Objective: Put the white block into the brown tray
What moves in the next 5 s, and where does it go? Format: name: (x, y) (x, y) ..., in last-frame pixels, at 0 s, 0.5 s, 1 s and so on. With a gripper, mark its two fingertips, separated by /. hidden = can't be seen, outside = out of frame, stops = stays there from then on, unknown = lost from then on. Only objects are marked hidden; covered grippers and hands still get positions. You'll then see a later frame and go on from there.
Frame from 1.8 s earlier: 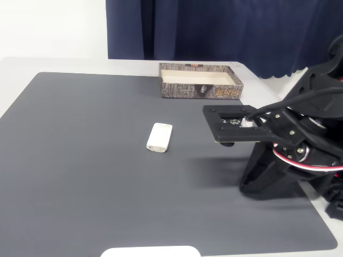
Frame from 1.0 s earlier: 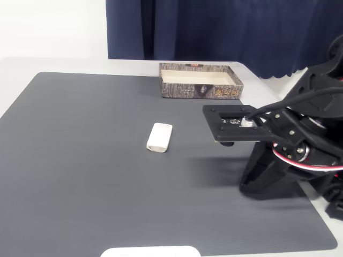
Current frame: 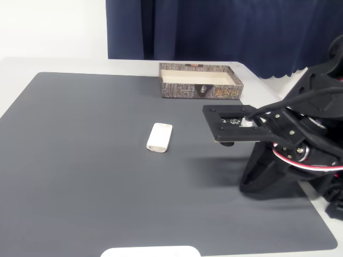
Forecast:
gripper: (256, 190)/(256, 190) (256, 190)/(256, 190) (257, 192)/(257, 192) (257, 192)/(257, 192) (261, 183)/(261, 183) (244, 148)/(244, 148) (197, 139)/(197, 139) (173, 125)/(173, 125) (173, 123)/(173, 123) (166, 122)/(166, 122) (164, 124)/(164, 124)

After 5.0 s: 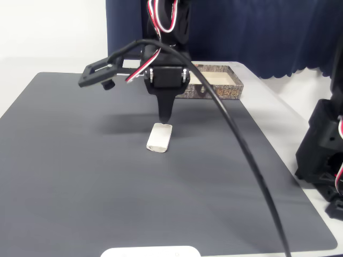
gripper: (164, 124)/(164, 124) (161, 124)/(161, 124) (161, 125)/(161, 125) (158, 126)/(162, 127) (155, 128)/(167, 131) (153, 129)/(178, 136) (155, 129)/(178, 136) (156, 132)/(179, 138) (159, 126)/(185, 134) (156, 126)/(188, 136) (156, 122)/(187, 132)

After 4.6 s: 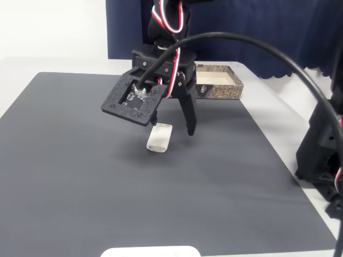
gripper: (156, 126)/(188, 136) (156, 119)/(186, 130) (151, 118)/(181, 130) (148, 123)/(179, 134) (147, 132)/(177, 143) (150, 131)/(179, 142) (151, 133)/(180, 144) (151, 134)/(179, 145) (151, 135)/(174, 143) (150, 135)/(166, 141) (150, 135)/(163, 140)

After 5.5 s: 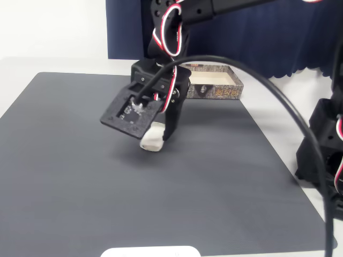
white block: (154, 137) (149, 107) (151, 72) (173, 50) (198, 50) (198, 53) (198, 57) (198, 62) (198, 69) (196, 75) (193, 74)
gripper: (148, 133)/(160, 138) (142, 101)/(154, 109) (148, 66)/(158, 75) (173, 39)/(179, 49) (200, 46)/(205, 53) (197, 48)/(200, 55) (198, 49)/(197, 54) (201, 58)/(200, 63) (197, 65)/(197, 70) (196, 71)/(197, 76) (195, 69)/(195, 74)

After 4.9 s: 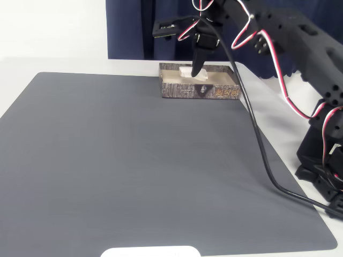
white block: (193, 73) (192, 75) (192, 76) (191, 76) (191, 78) (191, 80) stops
gripper: (195, 69)/(195, 74) (195, 71)/(195, 76) (194, 71)/(193, 77) (192, 72)/(193, 77) (194, 72)/(195, 79) (197, 73)/(197, 83) (182, 61)/(183, 62) (184, 57)/(184, 57) (203, 103)/(203, 103) (240, 146)/(240, 146) (246, 169)/(246, 169)

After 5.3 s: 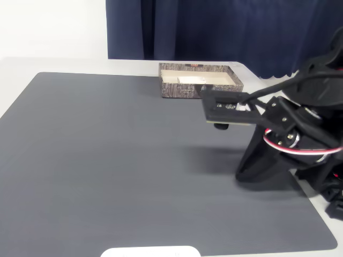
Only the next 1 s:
gripper: (245, 178)/(245, 178) (253, 184)/(253, 184) (253, 184)/(253, 184)

